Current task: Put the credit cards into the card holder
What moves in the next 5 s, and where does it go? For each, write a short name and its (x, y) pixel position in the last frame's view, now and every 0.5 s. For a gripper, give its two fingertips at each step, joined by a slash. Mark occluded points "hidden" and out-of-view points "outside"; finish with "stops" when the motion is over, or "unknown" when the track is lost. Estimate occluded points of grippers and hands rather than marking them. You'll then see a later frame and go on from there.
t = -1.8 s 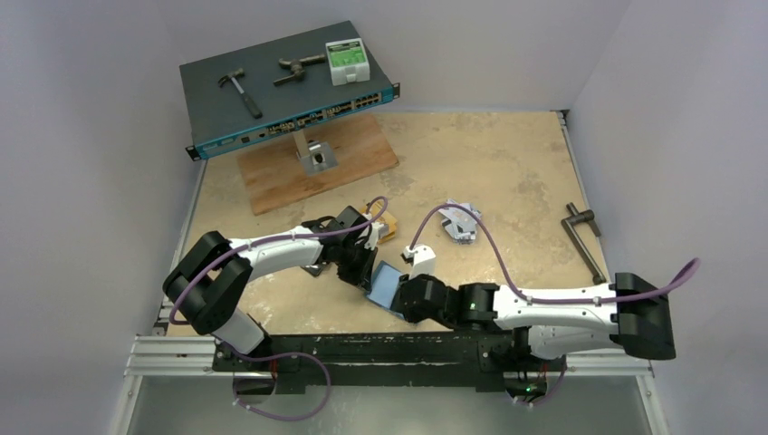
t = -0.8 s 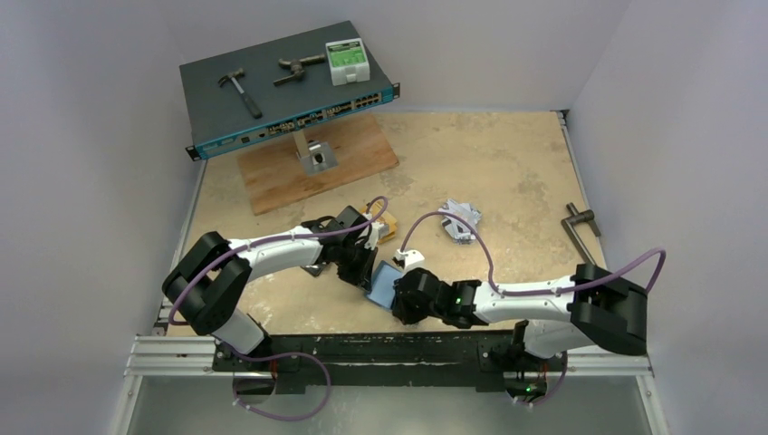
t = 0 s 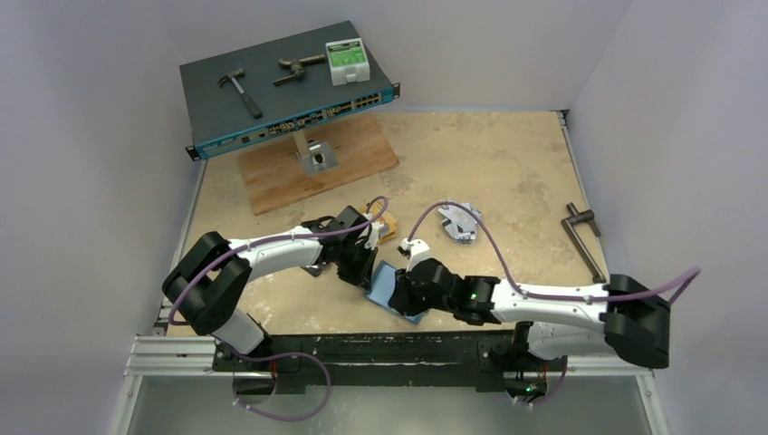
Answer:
robot's left gripper: (369, 290)/(370, 290) (369, 290)/(370, 290) (370, 290)/(371, 291) (362, 284)/(366, 286) (378, 271)/(381, 277) (389, 287)/(390, 293) (394, 286)/(394, 292) stops
robot's right gripper: (389, 302)/(393, 300) (401, 313)/(413, 313) (404, 299)/(415, 301) (406, 293)/(415, 296) (408, 291)/(417, 295) (415, 285)/(424, 289) (416, 269)/(426, 273) (423, 267)/(433, 271) (418, 272)/(425, 275) (418, 271)/(424, 274) (413, 278)/(418, 280)

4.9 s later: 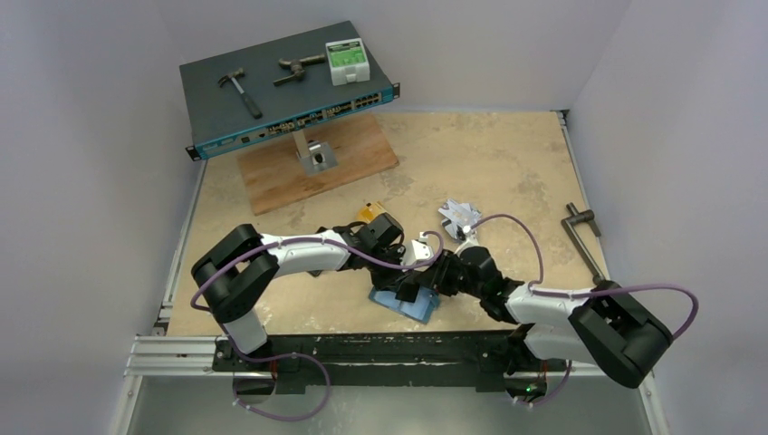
black credit card: (409, 286) (410, 282) (412, 283) (410, 296) (412, 294) (420, 285) stops
robot's left gripper: (397, 286)/(398, 290) (397, 285)/(398, 290) (379, 274)/(382, 278) (378, 262)/(377, 268) (375, 275)/(372, 280) (382, 288)/(381, 290) stops
robot's right gripper: (414, 278)/(419, 280) (412, 274)/(413, 275) (420, 280)/(421, 280) (414, 293)/(416, 293) (413, 286)/(415, 287) (422, 280)/(424, 281) (433, 277)/(434, 277) (432, 274)/(434, 275) (432, 274)/(433, 274) (430, 276)/(431, 276) (427, 278)/(429, 278)

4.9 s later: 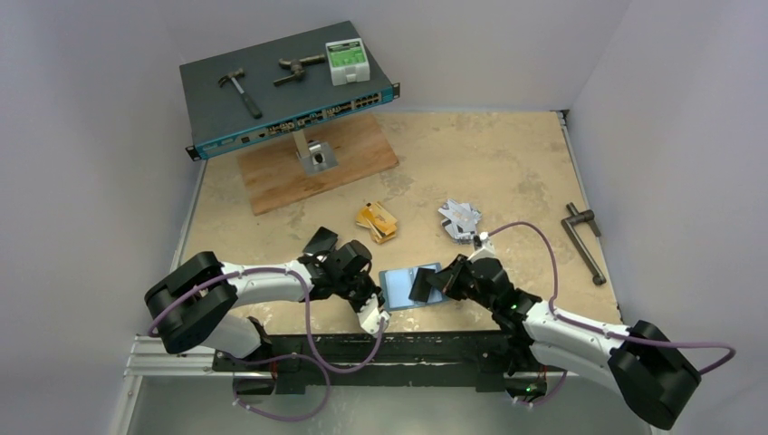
blue card holder: (412, 286) (412, 285) (413, 285) (413, 285) (417, 284) (420, 283) (425, 282) (431, 282) (431, 282) (428, 284) (425, 285)
black credit card: (422, 285) (424, 283) (425, 281) (426, 280) (427, 282) (427, 283) (427, 283) (430, 278) (438, 275) stops
robot's left gripper: (382, 294)/(381, 295) (382, 294)/(381, 295) (382, 292)/(381, 294) (388, 290)/(382, 298) (393, 293)/(391, 295) (397, 291)/(394, 295) (402, 289)/(401, 290) (394, 287)/(394, 287) (399, 267)/(397, 270) (400, 268)/(400, 275) (387, 279)/(388, 284)
robot's right gripper: (427, 278)/(429, 279) (429, 273)/(431, 274) (430, 274)/(432, 274) (431, 274)/(432, 274) (433, 275)/(434, 276) (433, 277)/(434, 278) (433, 279)/(434, 279) (435, 270)/(436, 271) (449, 268)/(450, 269) (446, 271)/(448, 271) (442, 271)/(444, 272)

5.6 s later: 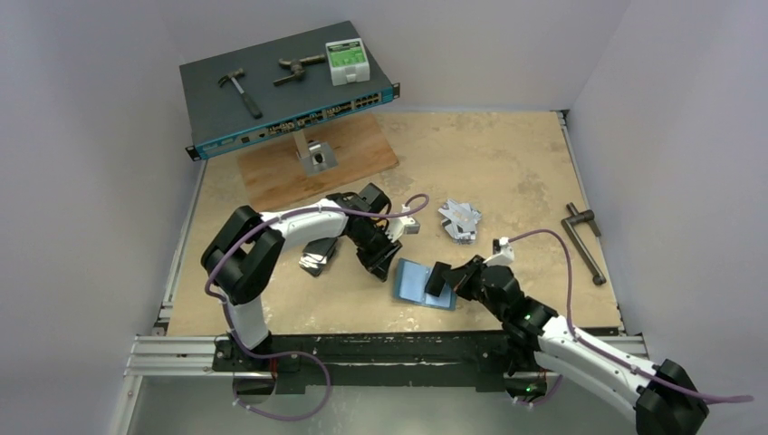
robot's left gripper: (383, 275)/(386, 279) (377, 278)/(380, 282) (377, 281)/(379, 285) (392, 254)/(395, 258) (393, 211)/(396, 217) (313, 205)/(338, 237) (368, 258)/(371, 260) (382, 278)/(399, 281) (393, 280)/(405, 282) (397, 282)/(399, 283) (396, 283)/(397, 283)

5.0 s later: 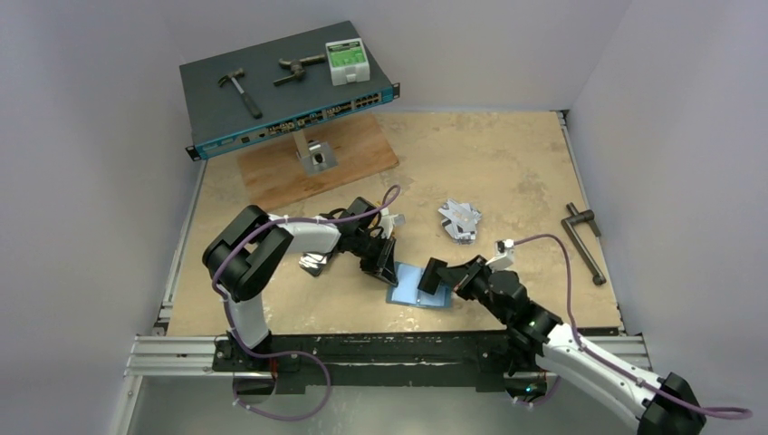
black credit card: (432, 275) (431, 277) (430, 278) (430, 278) (430, 280) (430, 281) (429, 282) (426, 283) (423, 285) stops
robot's right gripper: (438, 270)/(439, 271) (437, 273)/(439, 273) (435, 271)/(437, 272) (434, 272)/(435, 272) (431, 276)/(433, 276) (436, 272)/(437, 273) (435, 276)/(437, 277) (431, 276)/(433, 277) (428, 278)/(429, 279) stops

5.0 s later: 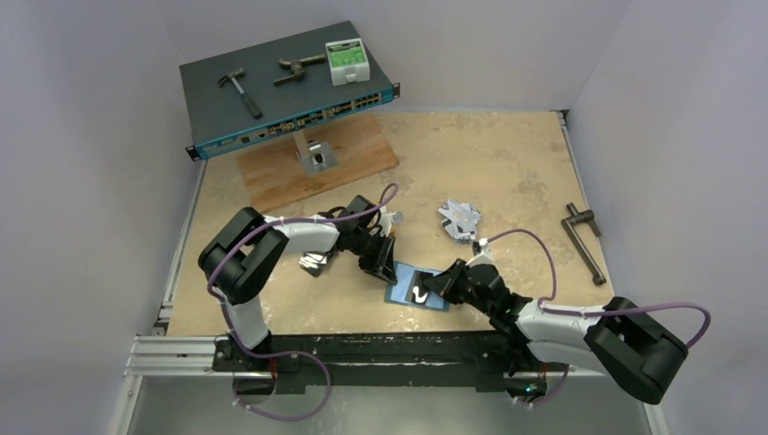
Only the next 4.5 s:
blue card holder: (416, 286) (412, 288) (408, 288) (409, 289) (407, 293) (400, 294) (396, 292) (397, 289) (395, 285) (391, 283)
black credit card: (420, 288) (414, 290) (406, 287) (404, 289) (399, 291) (389, 288) (384, 286) (385, 285) (383, 280) (380, 278)
robot's left gripper: (394, 281)/(396, 281) (392, 281)/(395, 281) (391, 280)/(396, 281) (393, 280)/(395, 280) (393, 279)/(397, 279) (392, 278)/(396, 279) (391, 278)/(396, 279) (389, 277)/(391, 277) (380, 266)/(393, 268) (363, 245)/(375, 255)
robot's right gripper: (425, 282)/(426, 283) (418, 285)/(419, 285) (406, 280)/(415, 283) (399, 283)/(415, 286) (393, 292)/(412, 293) (382, 292)/(402, 291) (374, 287)/(391, 285) (388, 275)/(405, 274) (414, 244)/(434, 248) (404, 275)/(420, 275)

